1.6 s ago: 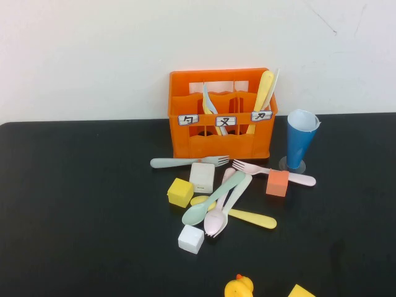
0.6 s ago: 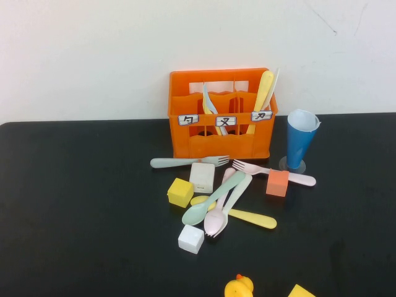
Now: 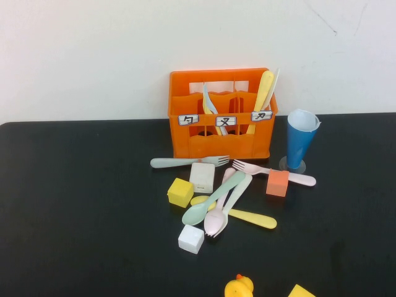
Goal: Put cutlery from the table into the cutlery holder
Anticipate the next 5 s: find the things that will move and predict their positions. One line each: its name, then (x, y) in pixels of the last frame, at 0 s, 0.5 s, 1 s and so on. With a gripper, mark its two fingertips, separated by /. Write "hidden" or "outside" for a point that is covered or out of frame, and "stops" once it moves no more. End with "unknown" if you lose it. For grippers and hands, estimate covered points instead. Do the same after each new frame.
mint green spoon: (212, 199) (212, 199) (212, 199) (212, 199) (212, 199) (212, 199) (212, 199) (212, 199) (213, 201) (214, 203) (216, 208)
robot's right gripper: outside outside outside outside (394, 199)/(394, 199) (277, 185)/(274, 178) (232, 193)/(220, 177) (224, 197)/(212, 183) (221, 203)/(210, 189) (221, 203)/(216, 197) (222, 209)/(218, 203)

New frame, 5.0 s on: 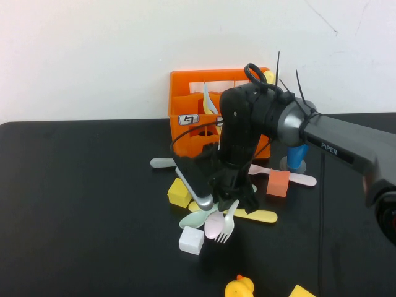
mint green spoon: (216, 208) (215, 209) (210, 207) (192, 195) (174, 125) (191, 51) (179, 55) (185, 90) (195, 126) hidden (195, 126)
white fork: (234, 209) (239, 211) stops
robot's right gripper: (222, 209)/(218, 203) (227, 213)/(218, 200) (226, 210)/(222, 203) (205, 204)/(203, 196) (164, 122)/(170, 115) (198, 59)/(208, 57) (173, 70)/(182, 67) (171, 82)/(184, 77) (154, 97)/(165, 87) (233, 184)/(229, 170) (235, 214)/(228, 201)

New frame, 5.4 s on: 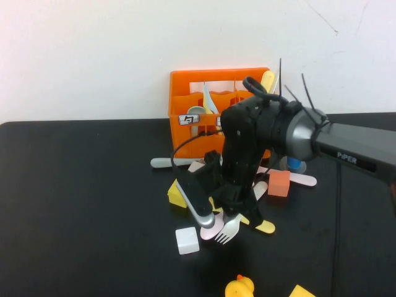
pink spoon: (226, 210) (222, 211) (216, 211) (200, 207) (187, 187) (191, 104) (191, 58) (187, 81) (184, 104) (182, 118) (182, 118)
white fork: (241, 213) (242, 210) (242, 210) (243, 217) (244, 222) stops
white cube: (187, 240) (183, 241) (180, 242) (177, 245) stops
orange cube: (278, 183) (283, 184) (287, 186) (290, 189) (293, 192) stops
robot's right gripper: (228, 218)/(220, 207) (224, 223)/(216, 212) (216, 223)/(212, 216) (205, 224)/(203, 221) (165, 199)/(166, 196) (192, 82)/(195, 81) (183, 45)/(186, 44) (175, 60)/(181, 59) (166, 47)/(180, 44) (229, 11)/(229, 11) (335, 124)/(335, 124)

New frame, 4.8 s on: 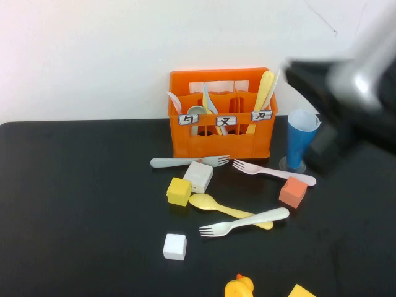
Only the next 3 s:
robot's right gripper: (293, 70)/(293, 70) outside outside outside outside outside outside

